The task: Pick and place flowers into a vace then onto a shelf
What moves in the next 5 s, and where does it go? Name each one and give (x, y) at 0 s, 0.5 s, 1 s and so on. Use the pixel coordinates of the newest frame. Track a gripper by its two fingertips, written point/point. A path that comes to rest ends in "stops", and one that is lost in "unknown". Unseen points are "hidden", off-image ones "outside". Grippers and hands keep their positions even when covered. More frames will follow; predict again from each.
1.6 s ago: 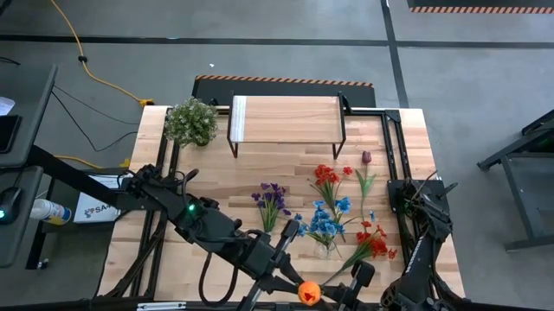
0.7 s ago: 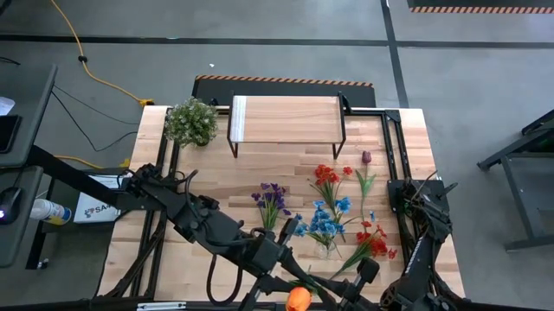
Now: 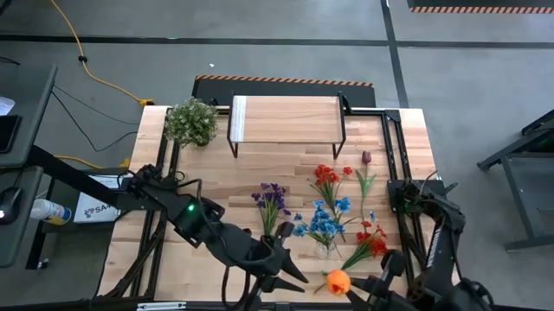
orange tulip: (333, 282) (351, 290) (369, 297) (370, 298) (367, 297) (371, 297) (394, 293) (418, 289) (425, 284) (406, 279) (387, 275)
robot's left gripper: (308, 282)/(304, 293) (289, 278)/(286, 289) (259, 259)/(257, 270) (232, 243)/(233, 253) (220, 240)/(222, 250) (220, 240)/(222, 250) (220, 240)/(222, 250) (222, 239)/(224, 249) (223, 241)/(225, 252) (223, 241)/(225, 251) (226, 250)/(228, 260)
robot's right gripper: (330, 271)/(330, 271) (353, 280)/(353, 279) (363, 289)/(364, 289) (360, 285)/(360, 285) (359, 286)/(359, 286) (361, 281)/(361, 281) (386, 277)/(386, 277) (410, 283)/(410, 283) (401, 260)/(401, 260) (372, 265)/(372, 265) (372, 267)/(372, 267)

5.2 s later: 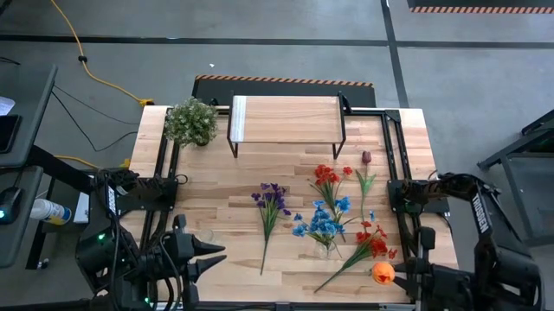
orange tulip: (380, 273) (356, 270) (344, 272) (371, 295) (375, 299) (356, 282) (364, 246) (358, 243) (351, 239) (346, 237) (343, 236)
robot's right gripper: (370, 264)/(370, 264) (346, 264)/(346, 264) (344, 268)/(344, 268) (366, 283)/(366, 283) (372, 289)/(372, 289) (353, 273)/(353, 273) (357, 241)/(357, 241) (349, 228)/(349, 228) (343, 231)/(343, 231) stops

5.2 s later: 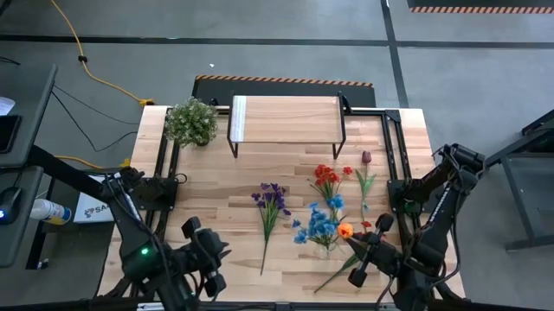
orange tulip: (342, 235) (343, 237) (344, 238) (343, 238) (342, 239) (340, 241) (338, 242) (336, 246) (335, 249) stops
robot's left gripper: (227, 244)/(231, 252) (226, 246)/(230, 253) (209, 260)/(213, 266) (211, 257)/(216, 263) stops
robot's right gripper: (338, 230)/(338, 230) (340, 232)/(340, 232) (340, 233)/(340, 233) (340, 234)/(340, 234) (338, 237)/(338, 237) (337, 241)/(337, 239) (336, 244)/(337, 239) (335, 251)/(337, 243) (340, 259)/(343, 247) (337, 264)/(341, 247) (342, 264)/(345, 246)

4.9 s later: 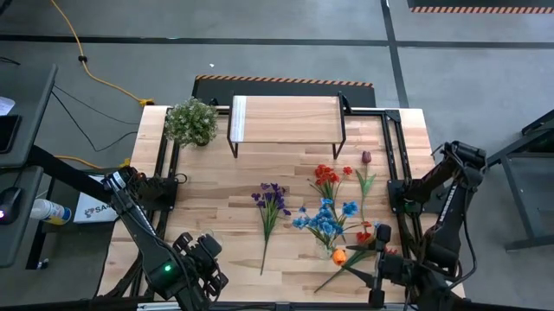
robot's left gripper: (212, 255)/(217, 261) (216, 257)/(221, 263) (230, 264)/(234, 270) (240, 255)/(245, 262) (257, 251)/(261, 256) (264, 244)/(269, 248) (261, 243)/(266, 247) (263, 244)/(268, 248) (261, 244)/(270, 250) (262, 238)/(278, 250) (259, 236)/(277, 249)
robot's right gripper: (341, 265)/(343, 247) (347, 266)/(349, 248) (347, 270)/(348, 252) (353, 274)/(352, 256) (357, 275)/(356, 254) (367, 289)/(362, 265) (373, 296)/(367, 272) (376, 298)/(370, 275) (376, 298)/(370, 276) (379, 301)/(372, 278) (385, 306)/(377, 283)

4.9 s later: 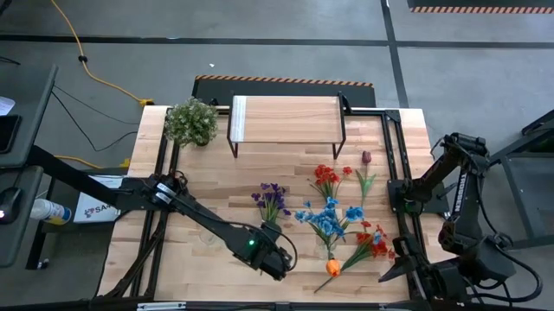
purple flower bunch: (269, 214) (269, 214) (269, 214) (269, 214) (269, 214) (270, 215) (276, 216) (280, 218) (268, 218) (260, 213) (258, 199)
robot's left gripper: (262, 238)/(280, 251) (260, 237)/(277, 250) (258, 233)/(275, 246) (257, 236)/(274, 249) (258, 236)/(274, 248) (259, 238)/(273, 248) (261, 245)/(268, 249) (260, 247)/(261, 248) (250, 245)/(252, 246) (246, 240)/(248, 241) (248, 232)/(250, 233)

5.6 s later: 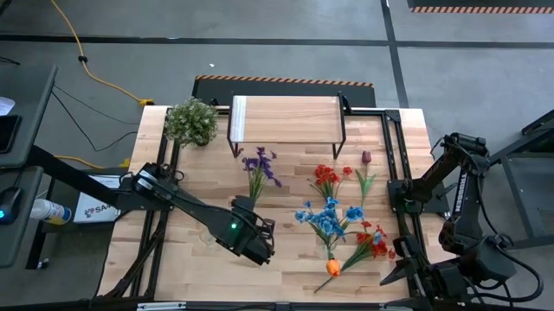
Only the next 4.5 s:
purple flower bunch: (256, 181) (260, 169) (263, 158) (268, 153) (281, 154) (305, 166) (311, 195) (330, 220) (336, 232) (346, 242)
robot's left gripper: (248, 215)/(250, 215) (250, 205)/(252, 206) (257, 195)/(259, 196) (260, 189)/(262, 190) (274, 193)/(276, 195) (289, 212)/(290, 215) (293, 237)/(294, 240) (303, 257)/(303, 260) (306, 265)/(306, 268) (312, 272)/(312, 276)
robot's right gripper: (385, 303)/(378, 286) (384, 302)/(378, 284) (382, 298)/(377, 280) (382, 298)/(377, 281) (381, 297)/(376, 280) (381, 297)/(376, 280) (369, 299)/(362, 280) (357, 297)/(348, 275) (345, 293)/(332, 267) (336, 284)/(323, 259)

